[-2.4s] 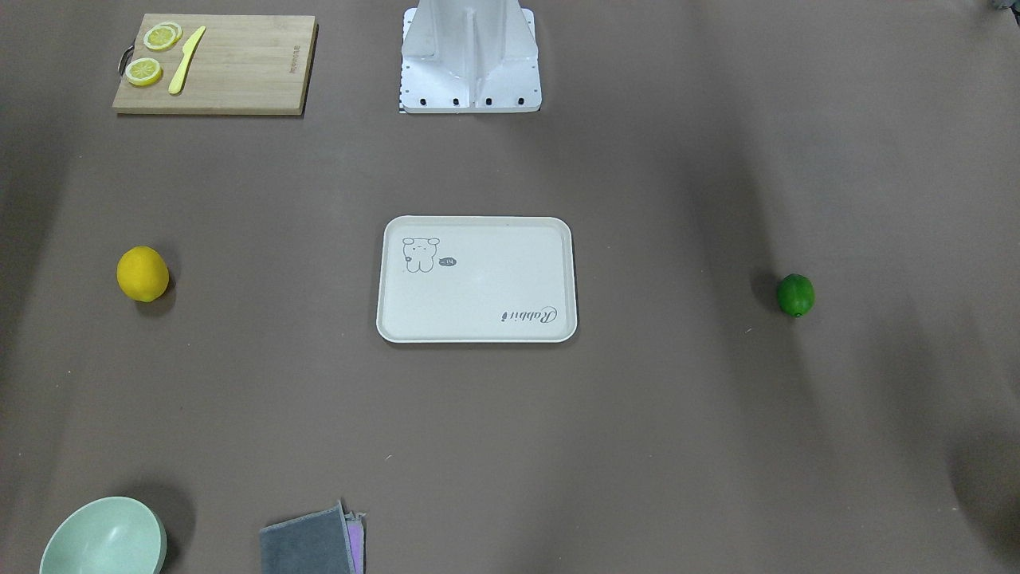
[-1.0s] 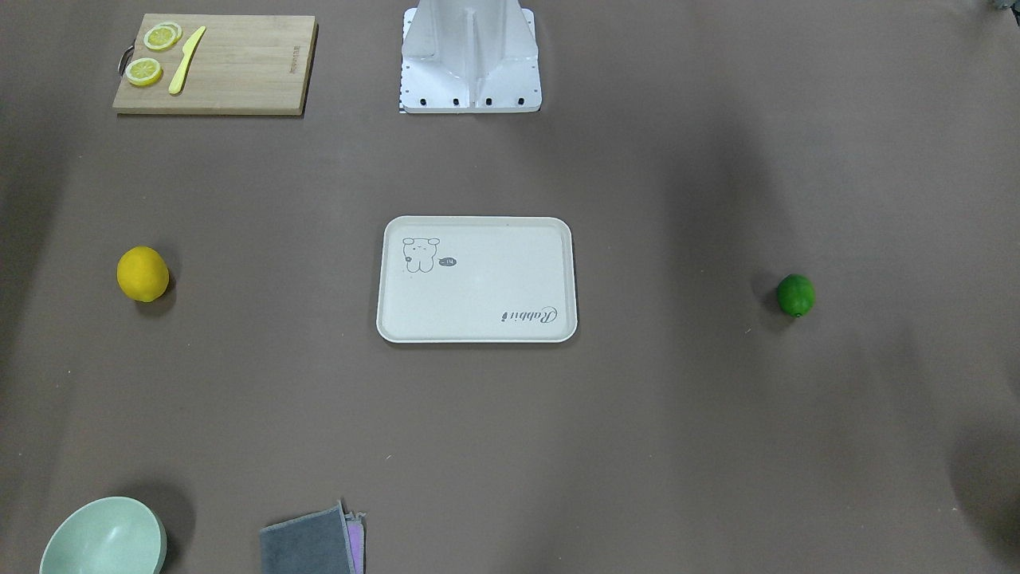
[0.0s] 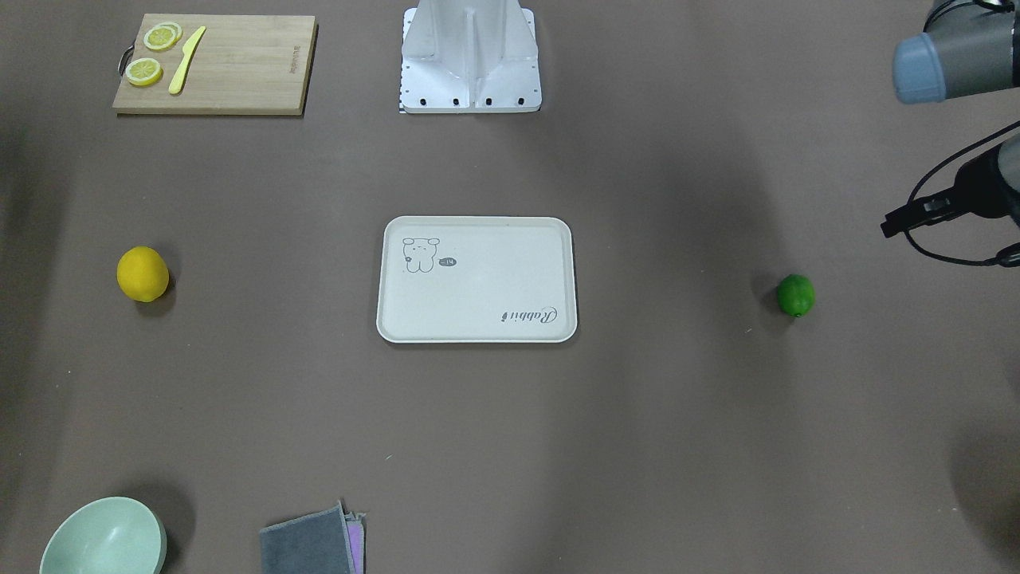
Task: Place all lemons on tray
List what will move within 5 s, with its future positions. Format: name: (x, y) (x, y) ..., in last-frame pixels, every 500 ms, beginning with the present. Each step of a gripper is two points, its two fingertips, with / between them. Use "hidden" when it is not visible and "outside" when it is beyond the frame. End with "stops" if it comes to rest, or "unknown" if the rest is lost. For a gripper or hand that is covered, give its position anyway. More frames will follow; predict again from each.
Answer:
green lime: (795, 295) (795, 295) (795, 295) (796, 295) (802, 295) (818, 284) (843, 262) (878, 240) (903, 226) (894, 225) (862, 230)
robot's left gripper: (919, 223)/(864, 239) (877, 241)/(825, 258) (850, 259)/(800, 273) (835, 273)/(787, 286) (822, 280)/(779, 292) (810, 285)/(783, 292) (830, 261)/(802, 268) (899, 226)/(867, 233) (915, 212)/(881, 220) (910, 211)/(874, 219) (878, 213)/(842, 222)
robot's right gripper: outside outside (60, 267)/outside (119, 271)/(56, 278) (147, 286)/(87, 296) (172, 280)/(115, 292) (179, 274)/(123, 286) (171, 272)/(116, 283) (163, 273)/(123, 280) (154, 273)/(114, 279) (176, 277)/(135, 289)

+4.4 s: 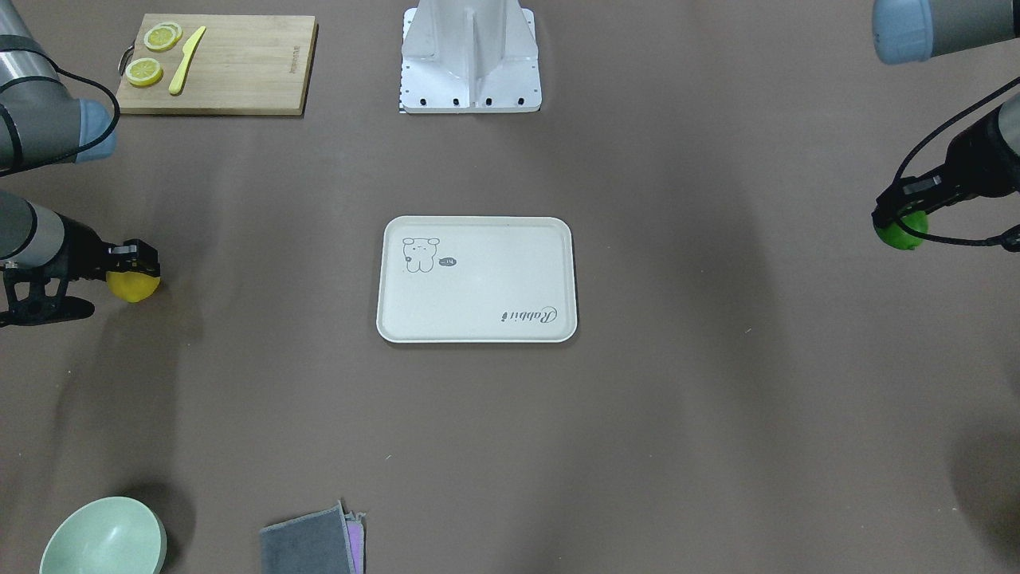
yellow lemon: (132, 274) (141, 279) (204, 298) (274, 320) (344, 338) (412, 311) (423, 302) (431, 293) (438, 287) (446, 285) (453, 282)
green lime: (902, 225) (876, 226) (817, 242) (753, 261) (690, 278) (642, 279) (603, 278) (564, 277) (541, 280) (539, 289) (537, 297)
robot's left gripper: (912, 212)/(876, 220) (893, 211)/(857, 220) (821, 224)/(786, 234) (720, 255)/(687, 266) (696, 264)/(662, 274) (655, 263)/(621, 272) (615, 266)/(582, 276) (565, 261)/(533, 269) (554, 266)/(523, 273) (554, 277)/(523, 284) (565, 273)/(510, 284)
robot's right gripper: (157, 273)/(118, 280) (163, 273)/(123, 282) (234, 296)/(191, 314) (330, 316)/(288, 342) (401, 316)/(366, 347) (432, 292)/(402, 324) (434, 285)/(407, 315) (438, 270)/(406, 308) (429, 271)/(390, 315) (395, 294)/(353, 339) (327, 328)/(277, 369)

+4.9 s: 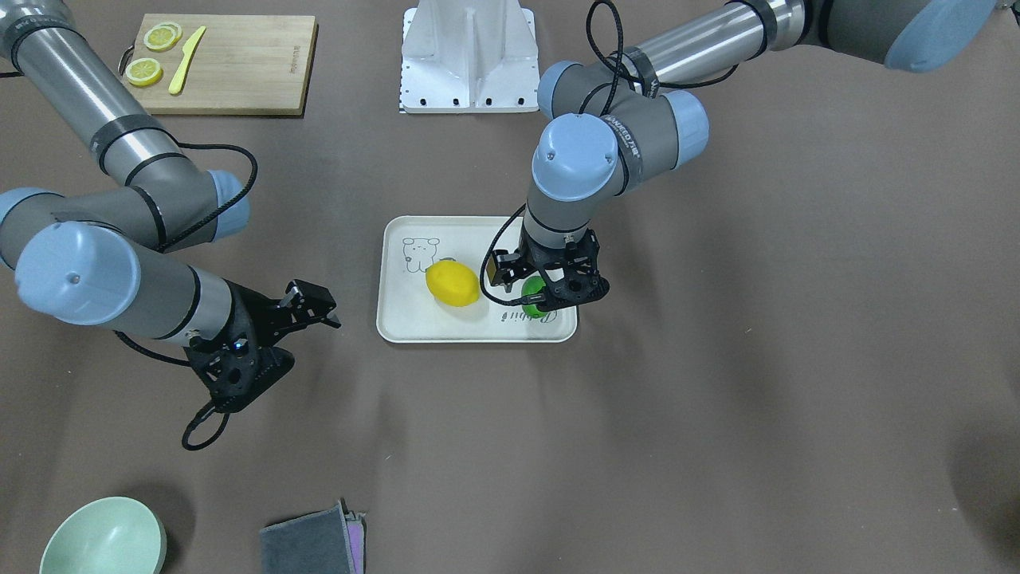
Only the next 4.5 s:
robot's left gripper: (565, 273)/(510, 284) (607, 280)/(551, 290) (776, 311)/(717, 319) (903, 299)/(843, 304) (1014, 257)/(955, 261) outside outside outside stops
robot's right gripper: (341, 322)/(292, 364) (241, 352)/(184, 389) (149, 344)/(89, 372) (64, 322)/outside outside outside outside outside outside outside

